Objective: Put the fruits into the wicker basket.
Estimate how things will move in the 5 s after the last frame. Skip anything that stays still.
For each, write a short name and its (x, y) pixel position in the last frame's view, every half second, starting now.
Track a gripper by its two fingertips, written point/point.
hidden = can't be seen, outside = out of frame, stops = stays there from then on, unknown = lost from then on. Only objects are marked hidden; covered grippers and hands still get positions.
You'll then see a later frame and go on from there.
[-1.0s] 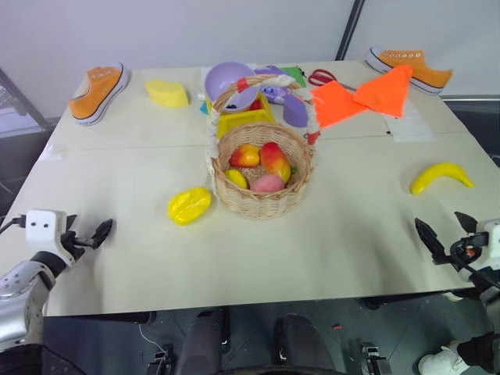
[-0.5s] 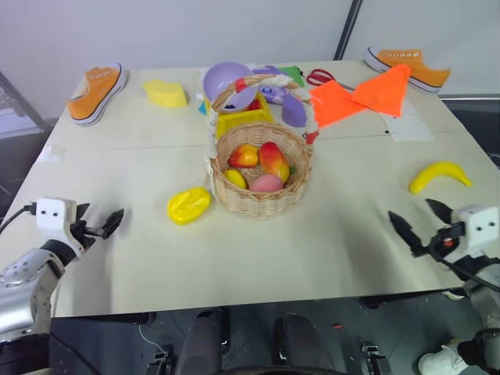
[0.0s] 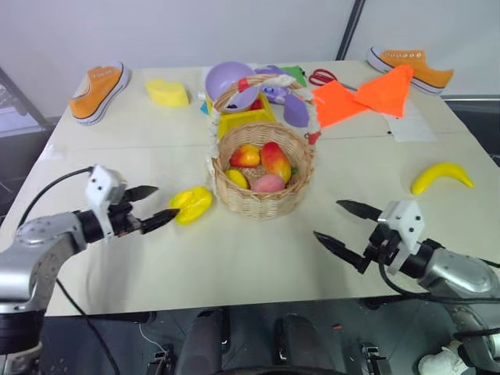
yellow starfruit: (189, 205) (187, 201) (148, 191) (262, 164) (255, 163) (251, 162) (251, 162) (246, 164) (249, 162) (250, 159) (287, 151)
yellow banana: (441, 173) (441, 173) (441, 173) (441, 173) (441, 173) (444, 171) (455, 159) (296, 171) (247, 158) (237, 165) (273, 153)
wicker basket: (262, 159) (262, 159) (262, 159) (268, 159) (266, 159) (265, 159) (265, 159) (262, 159) (261, 159) (262, 157) (298, 149)
red-yellow mango: (275, 162) (275, 162) (275, 162) (280, 162) (280, 162) (280, 162) (279, 162) (276, 162) (276, 161) (277, 161) (311, 159)
pink peach: (267, 185) (267, 185) (267, 185) (271, 185) (271, 185) (270, 185) (269, 185) hidden (267, 185) (269, 183) (301, 175)
left gripper: (159, 188)/(180, 209) (186, 187)/(205, 214) (141, 176)/(160, 193) (260, 146)/(275, 171) (281, 153)/(295, 192) (288, 163)/(301, 208) (264, 160)/(280, 202) (198, 153)/(216, 185) (194, 150)/(214, 182) (214, 153)/(234, 187) (227, 157)/(246, 193)
right gripper: (336, 202)/(313, 231) (321, 202)/(299, 235) (324, 196)/(302, 231) (322, 186)/(302, 224) (397, 175)/(369, 195) (443, 167)/(415, 177) (448, 167)/(430, 178) (325, 185)/(311, 202) (284, 162)/(269, 179) (324, 147)/(305, 168) (351, 131)/(337, 137)

